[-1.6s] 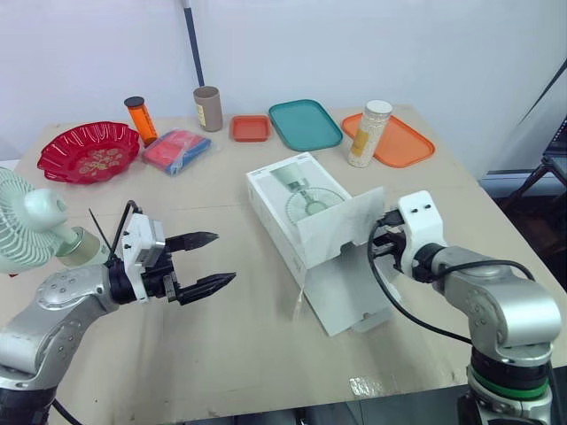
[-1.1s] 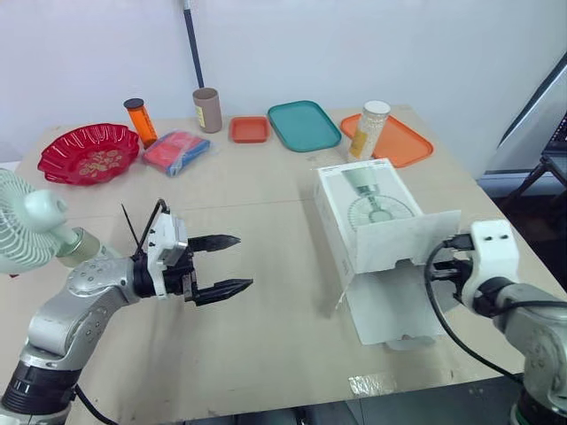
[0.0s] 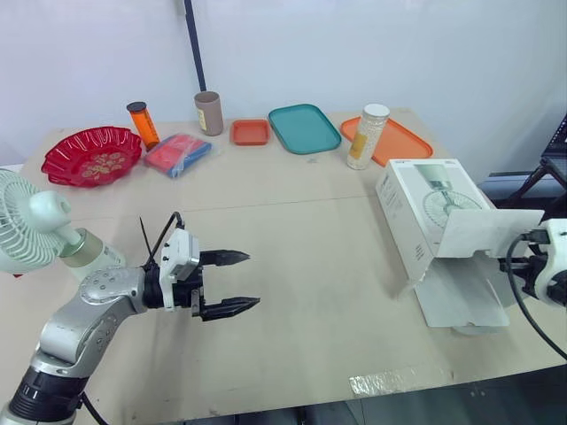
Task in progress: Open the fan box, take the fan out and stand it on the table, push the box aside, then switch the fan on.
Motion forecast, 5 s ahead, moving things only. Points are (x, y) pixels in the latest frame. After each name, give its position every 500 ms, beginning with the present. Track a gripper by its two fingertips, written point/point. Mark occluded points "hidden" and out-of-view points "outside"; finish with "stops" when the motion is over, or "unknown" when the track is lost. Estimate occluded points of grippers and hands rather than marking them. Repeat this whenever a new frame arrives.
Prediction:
left gripper: (250, 257)/(260, 299) (268, 238)/(279, 284) (274, 231)/(285, 277) (277, 231)/(287, 277) (254, 242)/(271, 284) (197, 266)/(230, 297) (71, 307)/(129, 311) (0, 295)/(27, 290) (0, 265)/(40, 260) (0, 241)/(46, 237) (0, 237)/(37, 232)
right gripper: (489, 258)/(487, 264) (485, 255)/(483, 262) (488, 241)/(476, 261) (496, 233)/(478, 265) (403, 227)/(385, 269) (315, 221)/(306, 266) (274, 220)/(273, 265) (262, 222)/(262, 269) (260, 222)/(257, 268) stops

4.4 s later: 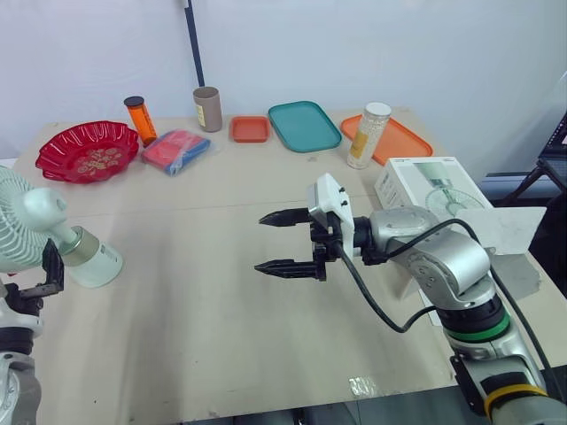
mint green desk fan: (41, 228) (42, 228) (43, 227) (44, 227) (52, 222) (93, 202) (152, 180) (185, 190) (201, 197) (206, 200) (207, 201)
left gripper: (0, 243)/(50, 238) (0, 237)/(36, 233) (0, 236)/(38, 231) (0, 234)/(40, 230) (7, 227)/(48, 224) (47, 208)/(89, 205) (105, 188)/(148, 186) (141, 194)/(182, 196) (160, 199)/(199, 203) (165, 201)/(204, 205) (166, 202)/(205, 206)
right gripper: (259, 221)/(253, 267) (259, 221)/(253, 267) (259, 221)/(253, 268) (259, 221)/(253, 268) (260, 221)/(254, 268) (259, 216)/(249, 262) (256, 207)/(241, 249) (250, 197)/(229, 233) (236, 196)/(218, 227) (228, 199)/(212, 227) (226, 205)/(216, 222)

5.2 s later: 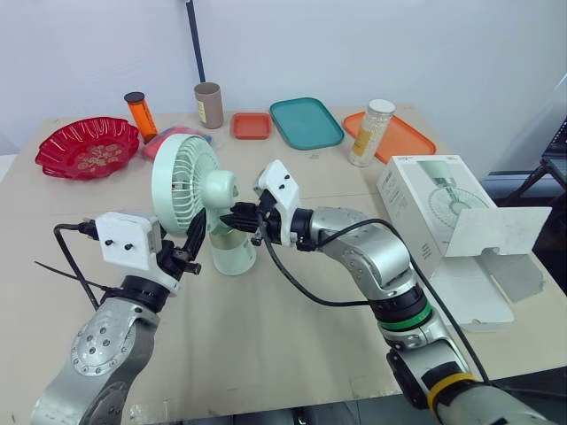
mint green desk fan: (207, 202) (206, 203) (199, 206) (199, 206) (198, 205) (208, 216) (216, 228) (219, 240) (216, 253) (213, 265) (212, 266)
left gripper: (166, 203)/(206, 207) (165, 205)/(205, 209) (144, 189)/(206, 197) (112, 171)/(171, 184) (19, 190)/(81, 192) (92, 236)/(133, 258) (155, 271)/(174, 294) (187, 282)/(192, 290) (197, 284)/(202, 292) (207, 287)/(211, 293) (209, 283)/(212, 290)
right gripper: (226, 209)/(219, 218) (226, 209)/(219, 218) (221, 212)/(214, 222) (221, 212)/(214, 222) (221, 211)/(214, 220) (230, 221)/(223, 232) (239, 232)/(232, 244) (244, 242)/(237, 256) (241, 251)/(235, 267) (239, 259)/(233, 277) (238, 260)/(232, 278)

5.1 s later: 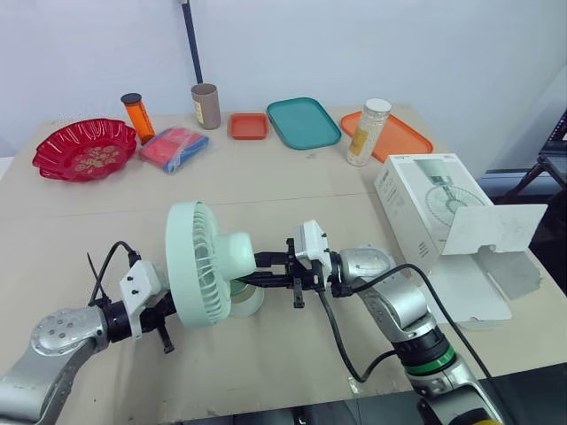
mint green desk fan: (213, 267) (213, 267) (212, 267) (210, 267) (210, 267) (209, 268) (206, 268) (205, 268) (205, 268) (206, 267) (211, 246)
left gripper: (209, 282)/(213, 289) (215, 282)/(219, 289) (217, 281)/(221, 288) (219, 280)/(222, 286) (221, 281)/(225, 287) (222, 282)/(225, 288) (223, 282)/(227, 288) (223, 282)/(227, 288) (223, 282)/(227, 288) (200, 270)/(204, 276) (182, 275)/(184, 281)
right gripper: (238, 260)/(232, 278) (238, 260)/(232, 278) (238, 261)/(231, 278) (237, 262)/(231, 279) (237, 262)/(230, 279) (235, 262)/(230, 279) (234, 263)/(229, 279) (234, 263)/(229, 279) (234, 263)/(229, 279) (234, 263)/(229, 279) (237, 248)/(231, 263)

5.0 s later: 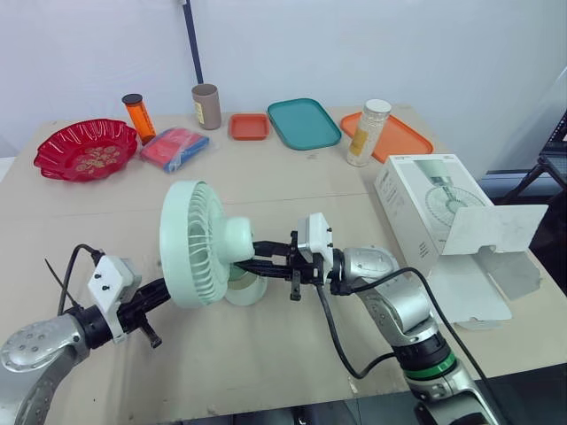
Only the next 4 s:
mint green desk fan: (211, 246) (216, 248) (219, 248) (218, 245) (229, 236) stops
left gripper: (182, 275)/(184, 281) (181, 278)/(183, 284) (181, 276)/(183, 281) (181, 274)/(183, 279) (186, 272)/(189, 275) (186, 272)/(189, 275) (172, 274)/(186, 289) (153, 284)/(183, 317) (137, 293)/(167, 328)
right gripper: (237, 248)/(231, 263) (241, 248)/(235, 264) (243, 248)/(237, 266) (245, 243)/(237, 270) (249, 230)/(233, 281) (265, 233)/(251, 281) (301, 234)/(289, 277) (345, 255)/(328, 297) (372, 256)/(351, 297)

